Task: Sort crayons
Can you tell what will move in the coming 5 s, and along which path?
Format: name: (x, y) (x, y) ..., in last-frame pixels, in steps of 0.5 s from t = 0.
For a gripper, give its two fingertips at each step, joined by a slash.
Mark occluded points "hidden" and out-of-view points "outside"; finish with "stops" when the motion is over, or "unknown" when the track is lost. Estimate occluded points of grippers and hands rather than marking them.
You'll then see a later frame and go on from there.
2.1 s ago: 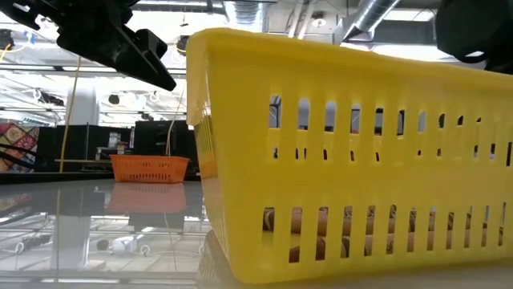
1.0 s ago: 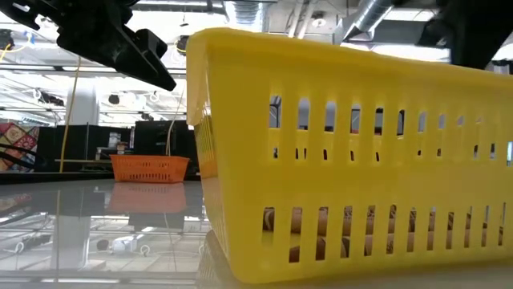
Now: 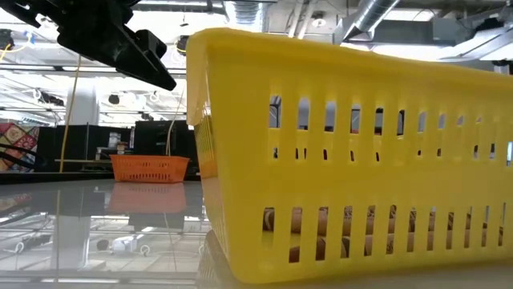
left gripper: (171, 90)/(176, 84) (171, 90)/(176, 84) (172, 90)/(177, 84) (172, 90)/(177, 84) (171, 90)/(177, 84) (169, 90)/(175, 85) (168, 91)/(174, 85) (164, 91)/(173, 87) (157, 82)/(183, 80) (181, 41)/(226, 12) (185, 29)/(194, 25)
right gripper: outside outside outside outside outside outside (413, 155)/(440, 156) (400, 182)/(421, 183) (400, 173)/(409, 174) (386, 92)/(395, 92) outside

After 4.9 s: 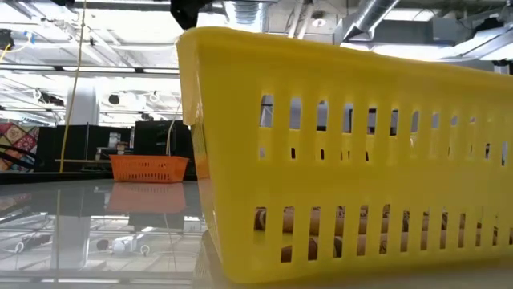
brown crayon: hidden hidden hidden hidden (149, 182) (134, 185) (118, 188) (124, 155) (154, 85) hidden hidden
left gripper: (185, 29)/(194, 25) outside outside outside outside outside outside (123, 158)/(137, 152) (153, 93)/(184, 89) (195, 124)/(223, 120) (237, 156)/(263, 150)
right gripper: outside outside outside outside outside outside outside outside (351, 43)/(359, 40) (387, 57)/(397, 55) (422, 70)/(434, 70)

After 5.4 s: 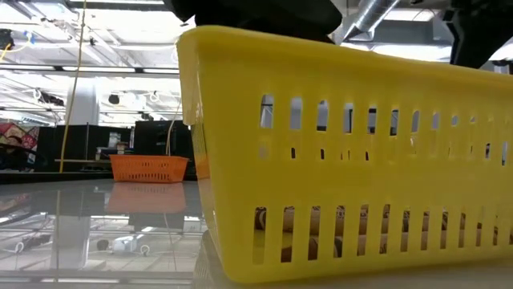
dark reddish crayon: hidden hidden hidden hidden hidden hidden hidden hidden hidden (372, 54) (329, 24)
left gripper: (271, 181)/(294, 175) (232, 110)/(250, 101) (188, 50)/(208, 43) (128, 37)/(174, 49) (107, 67)/(156, 78) (79, 75)/(135, 85) (67, 73)/(126, 83) (85, 55)/(140, 68) (109, 34)/(154, 47) (142, 32)/(176, 40) outside
right gripper: (450, 81)/(464, 83) (442, 113)/(462, 114) (431, 143)/(457, 145) (413, 168)/(438, 170) (393, 186)/(415, 187) (386, 191)/(402, 192) (390, 186)/(401, 187) (396, 159)/(405, 160) (403, 122)/(412, 123) (376, 57)/(385, 57) (324, 20)/(332, 18)

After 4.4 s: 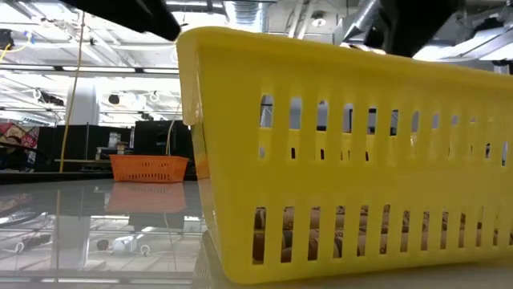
dark reddish crayon: (383, 61) (329, 24) hidden hidden hidden hidden hidden hidden hidden (177, 132) (158, 145)
left gripper: (142, 32)/(176, 40) outside outside outside outside outside outside outside outside (181, 132)/(188, 130) (159, 152)/(166, 150)
right gripper: (390, 66)/(398, 67) (324, 20)/(332, 18) outside outside outside outside outside outside outside (381, 69)/(393, 73) (376, 57)/(384, 58)

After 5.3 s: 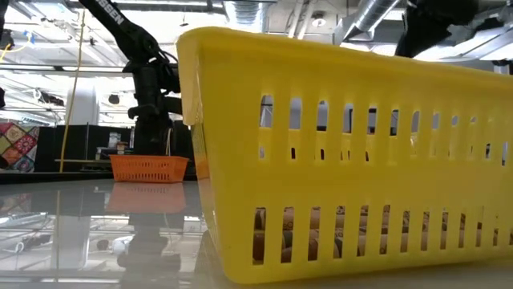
left gripper: (147, 167)/(157, 166) (159, 144)/(173, 144) (181, 90)/(201, 90) (191, 91)/(212, 91) (200, 92)/(223, 91) (206, 93)/(230, 92) (206, 93)/(230, 92) (205, 94)/(229, 92) (204, 92)/(228, 90) (206, 88)/(230, 86) (215, 86)/(239, 85)
right gripper: (393, 63)/(402, 64) (404, 97)/(422, 99) (411, 142)/(434, 144) (401, 158)/(423, 160) (391, 174)/(413, 176) (384, 185)/(406, 187) (383, 189)/(402, 191) (384, 192)/(397, 193) (388, 167)/(397, 168) (396, 123)/(405, 124) (431, 83)/(440, 84)

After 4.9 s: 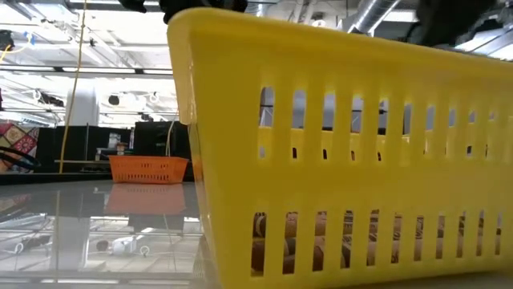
left gripper: (212, 87)/(236, 85) (225, 84)/(249, 83) (223, 83)/(248, 82) (222, 83)/(246, 81) (221, 83)/(245, 81) (220, 84)/(244, 82) (219, 86)/(243, 85) (218, 89)/(242, 87) (217, 91)/(241, 89) stops
right gripper: (417, 83)/(426, 83) (487, 87)/(496, 88) outside outside outside outside outside (398, 153)/(420, 154) (387, 163)/(408, 165) (368, 181)/(389, 183) (361, 189)/(381, 191)

